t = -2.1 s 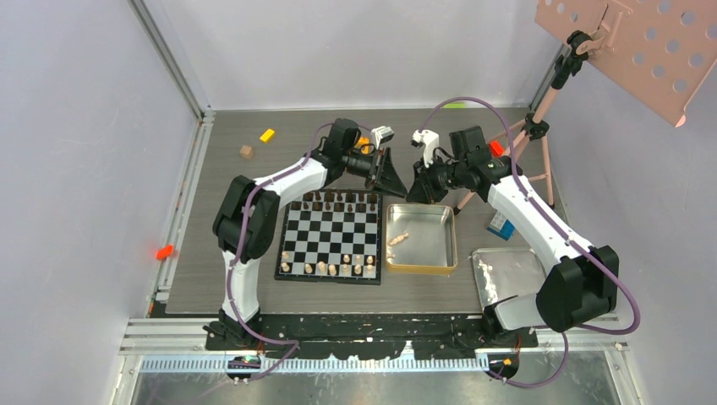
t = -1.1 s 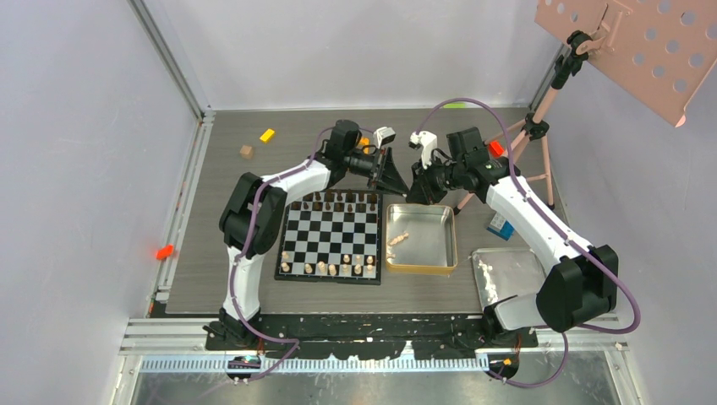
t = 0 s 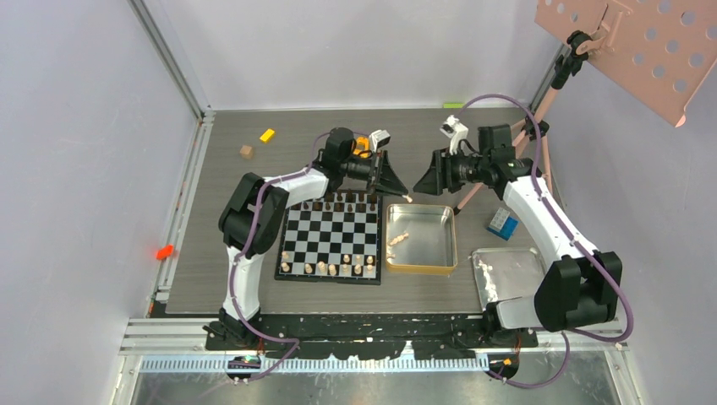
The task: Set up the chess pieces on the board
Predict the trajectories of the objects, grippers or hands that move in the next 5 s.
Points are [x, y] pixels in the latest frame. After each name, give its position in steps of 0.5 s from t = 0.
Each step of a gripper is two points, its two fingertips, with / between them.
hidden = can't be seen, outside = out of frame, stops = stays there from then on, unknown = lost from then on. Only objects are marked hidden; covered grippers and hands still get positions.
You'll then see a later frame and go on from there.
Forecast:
light wooden pawn: [408, 198] [407, 183] [407, 182] [407, 182] [408, 185] [412, 193] [372, 216] [346, 234] hidden hidden hidden
robot's left gripper: [406, 193]/[407, 191] [408, 181]/[409, 179] [408, 179]/[409, 177] [408, 180]/[409, 177] [408, 179]/[408, 177] [377, 172]/[380, 165] [289, 163]/[299, 159] [216, 188]/[237, 182] [194, 196]/[218, 189] [196, 198]/[220, 192] [198, 201]/[222, 196]
robot's right gripper: [414, 189]/[424, 185] [407, 191]/[411, 195] [408, 184]/[410, 187] [409, 182]/[410, 184] [411, 184]/[411, 184] [415, 193]/[416, 193] [374, 217]/[375, 215] [341, 235]/[342, 232] [342, 246]/[342, 243] [340, 253]/[340, 250] [338, 255]/[338, 252]

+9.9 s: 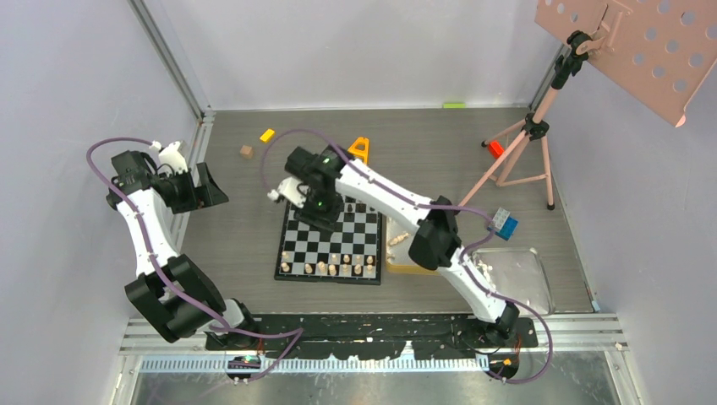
tall light wooden chess piece: [399, 238] [399, 238] [399, 238] [399, 238] [399, 238] [399, 237] [398, 227] [396, 217] [388, 201] stops
robot's left gripper: [203, 203]/[226, 198] [221, 196]/[242, 193] [266, 187]/[284, 190] [265, 182]/[284, 184] [265, 183]/[284, 185] [265, 182]/[284, 184] [275, 182]/[293, 187] [333, 187]/[343, 194] [373, 193]/[380, 192] [381, 193]/[388, 189] [385, 194]/[389, 191]
robot's right gripper: [328, 236]/[332, 225] [372, 219]/[378, 210] [408, 235]/[413, 222] [404, 238]/[406, 224] [404, 245]/[405, 232] [402, 242]/[403, 236] [415, 245]/[415, 242] [403, 223]/[404, 220] [394, 209]/[396, 207] [394, 204]/[395, 201] [393, 203]/[395, 201]

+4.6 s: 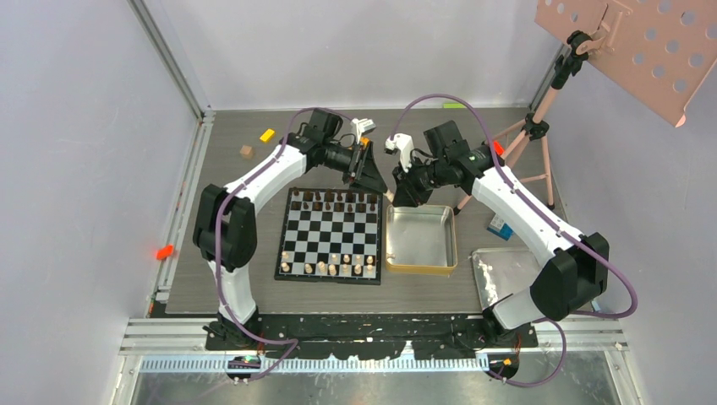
tall light wooden chess piece: [389, 197] [388, 197] [383, 198] [371, 202] [324, 227] [291, 256] [290, 263] hidden hidden hidden hidden
robot's left gripper: [382, 193]/[388, 189] [385, 193]/[389, 191] [387, 192]/[388, 191] [371, 196]/[372, 196] [321, 223]/[323, 226] [296, 248]/[298, 252] [292, 257]/[294, 260] [294, 260]/[295, 263] stops
robot's right gripper: [394, 204]/[395, 201] [393, 204]/[394, 202] [394, 204]/[395, 202] [403, 212]/[404, 210] [416, 218]/[418, 216] stops

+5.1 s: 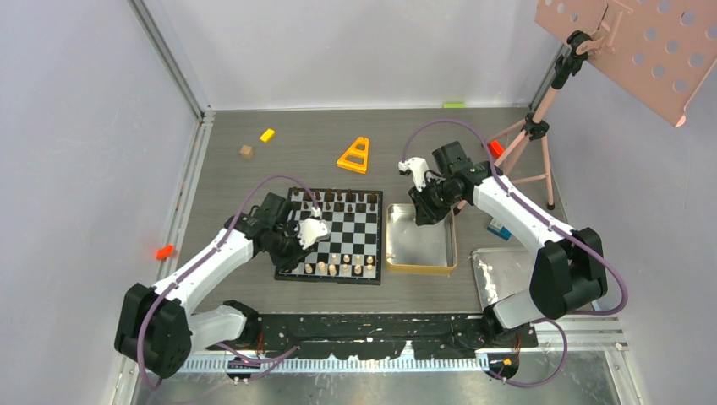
robot's left gripper: [293, 259]/[296, 266] [291, 260]/[295, 269] [294, 264]/[296, 268] [293, 262]/[297, 271] [289, 232]/[299, 253] [287, 225]/[299, 247] [296, 218]/[308, 241] [322, 197]/[333, 218] [334, 186]/[346, 205] [334, 187]/[346, 206] [331, 193]/[343, 212]
robot's right gripper: [418, 223]/[420, 220] [419, 224]/[421, 222] [419, 225]/[421, 223] [420, 228]/[422, 226] [434, 238]/[435, 236] [440, 241]/[442, 232] [435, 236]/[441, 222] [433, 238]/[445, 226] [432, 236]/[442, 228] [436, 240]/[444, 232] [440, 245]/[446, 237]

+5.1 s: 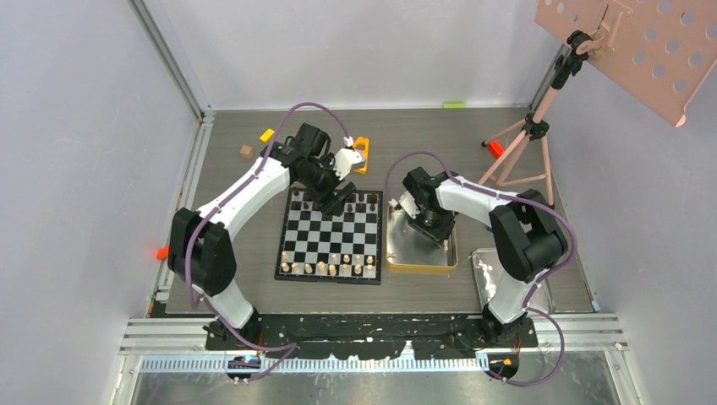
light wooden pawn: [446, 244] [441, 239] [429, 224] [408, 201] [399, 182] [399, 175] [399, 174] [400, 174] [401, 174] [397, 179] [364, 200]
robot's left gripper: [331, 194]/[342, 213] [330, 193]/[341, 214] [336, 194]/[351, 210] [363, 182]/[377, 184] [383, 178]/[391, 176] [386, 178]/[393, 176] [389, 175]/[395, 173] [393, 175]/[397, 174] [396, 175]/[399, 174] [394, 178]/[396, 177] [362, 198]/[364, 199]
robot's right gripper: [441, 245]/[445, 239] [441, 240]/[443, 238] [427, 222]/[429, 220] [404, 194]/[406, 193] [398, 177]/[400, 177] [398, 169]/[400, 170] [398, 170]/[400, 171] [398, 169]/[400, 170] [398, 171]/[400, 171] [400, 165]/[407, 169] [419, 152]/[429, 157]

